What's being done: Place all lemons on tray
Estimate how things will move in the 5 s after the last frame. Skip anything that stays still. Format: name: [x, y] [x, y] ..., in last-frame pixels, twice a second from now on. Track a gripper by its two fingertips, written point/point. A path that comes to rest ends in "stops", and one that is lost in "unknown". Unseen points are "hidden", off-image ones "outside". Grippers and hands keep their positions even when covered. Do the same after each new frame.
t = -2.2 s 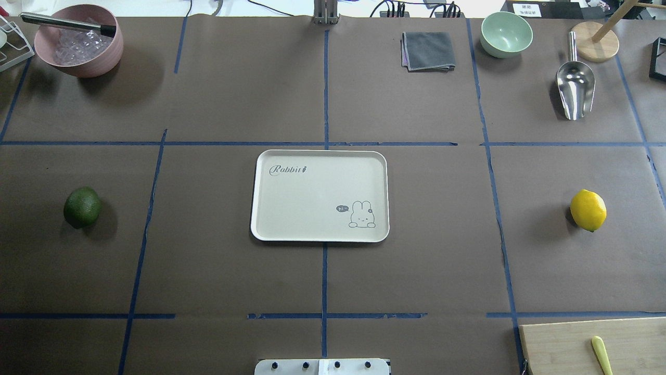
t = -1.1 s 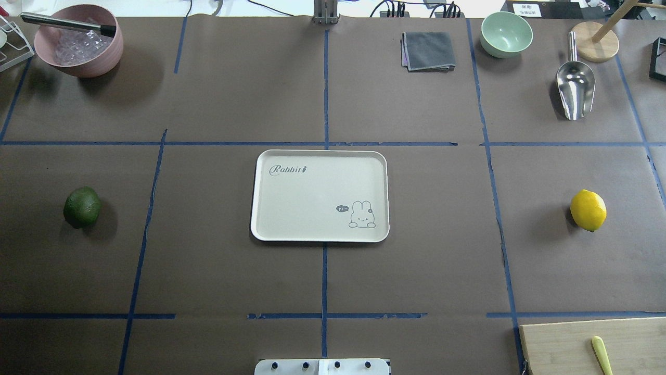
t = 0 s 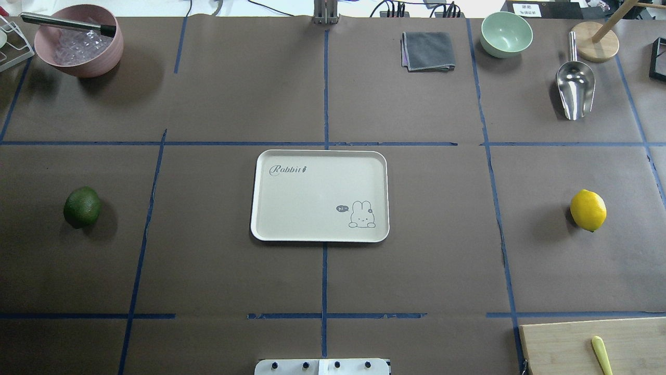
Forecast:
yellow lemon: [588, 210] [588, 210] [588, 210] [588, 210] [589, 209] [591, 206] [583, 184] [528, 167] [458, 174] [398, 187] [369, 189]
robot's left gripper: outside outside outside outside outside outside outside outside [16, 168]/[59, 167] [44, 184]/[86, 183] [57, 196]/[96, 196]
robot's right gripper: outside [616, 167]/[656, 169] [584, 201]/[623, 202] [575, 215]/[614, 214] [566, 210]/[604, 209] [571, 210]/[598, 209] [567, 182]/[596, 184] [507, 157]/[540, 160] [439, 167]/[472, 172] [379, 181]/[411, 185] [353, 182]/[385, 186]

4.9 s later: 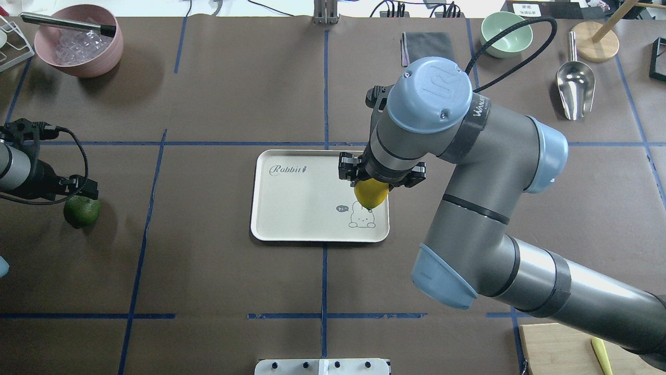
yellow lemon: [370, 189] [360, 191] [355, 196] [351, 195] stops
dark green lemon: [82, 207] [82, 207] [83, 208] [80, 214] [120, 211] [164, 206] [208, 201] [257, 193] [281, 193] [293, 197] [295, 199]
robot's left gripper: [55, 194]/[95, 194] [63, 203]/[101, 203] [71, 205]/[98, 205] [67, 211]/[99, 209] [86, 201]/[119, 198] [132, 202]/[165, 197] [196, 200]/[227, 193] [250, 189]/[279, 183] [271, 199]/[298, 193] [280, 197]/[307, 191] [263, 183]/[302, 176]
robot's right gripper: [355, 182]/[387, 186] [345, 185]/[376, 188] [340, 190]/[370, 193] [338, 192]/[366, 194] [336, 189]/[363, 191] [326, 183]/[365, 186] [362, 154]/[405, 158] [438, 138]/[484, 137] [496, 129]/[543, 125] [544, 135]/[592, 128] [600, 149]/[647, 139]

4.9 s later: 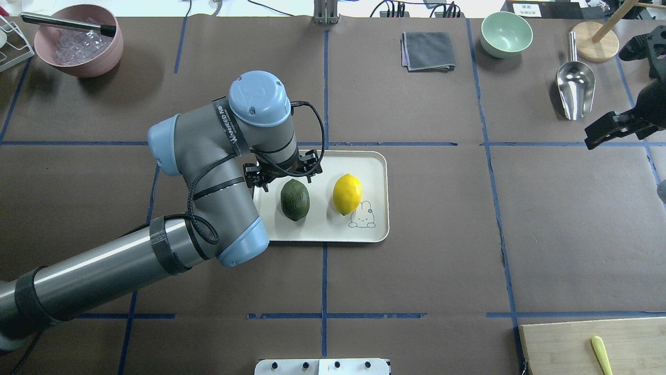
robot's left gripper: [268, 187]/[306, 179] [203, 166]/[248, 164] [82, 144]/[130, 150] outside outside outside outside outside outside outside outside
robot's right gripper: [589, 145]/[636, 136] [638, 169]/outside outside outside outside outside outside stops

